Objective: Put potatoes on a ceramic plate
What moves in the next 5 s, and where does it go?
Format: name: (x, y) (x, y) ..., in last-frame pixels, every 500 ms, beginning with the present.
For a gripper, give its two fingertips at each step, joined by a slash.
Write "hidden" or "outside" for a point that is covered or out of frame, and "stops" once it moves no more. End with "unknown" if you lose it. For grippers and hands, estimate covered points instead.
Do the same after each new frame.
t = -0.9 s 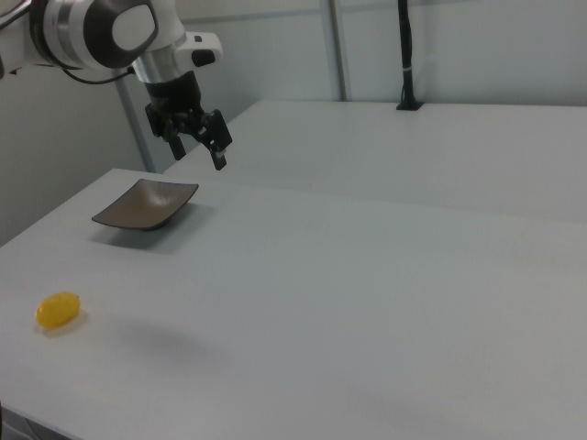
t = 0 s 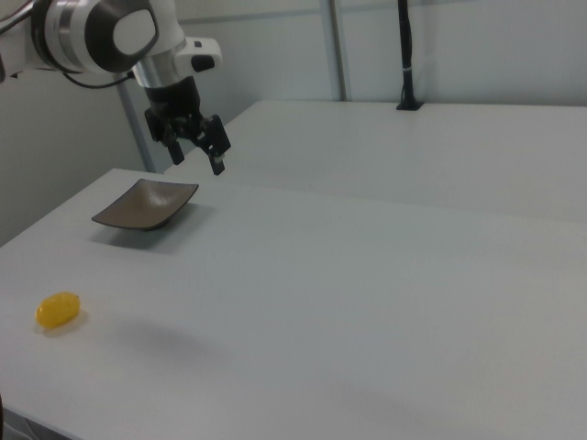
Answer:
yellow potato: (58, 310) (58, 310) (58, 310) (58, 310) (58, 310) (58, 310) (58, 309) (59, 309) (58, 294) (62, 271) (80, 236)
gripper: (219, 172)/(182, 163) (174, 184)/(139, 176) (95, 188)/(65, 177) (34, 215)/(6, 205) (39, 263)/(13, 252) (55, 293)/(32, 280) (67, 308)/(45, 295) (69, 315)/(49, 304) (67, 315)/(51, 307) (69, 276)/(51, 268) (85, 220)/(66, 213)

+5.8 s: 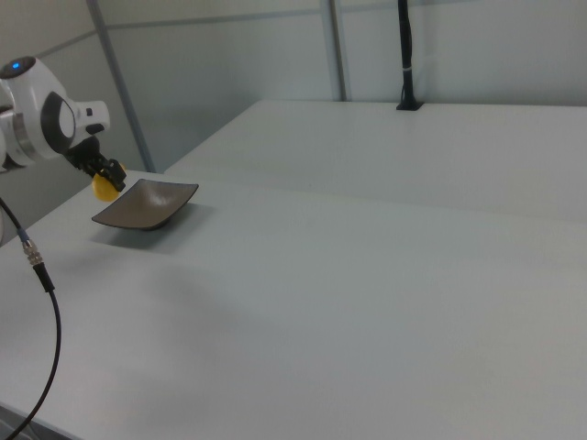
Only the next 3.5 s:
yellow potato: (108, 181) (138, 187) (144, 197) (148, 203) (150, 205) stops
gripper: (121, 188)/(102, 181) (151, 192)/(131, 184) (160, 206)/(140, 199) (160, 208)/(136, 201) (163, 198)/(133, 190) (171, 172)/(144, 165) (179, 173)/(152, 165) (197, 192)/(164, 179)

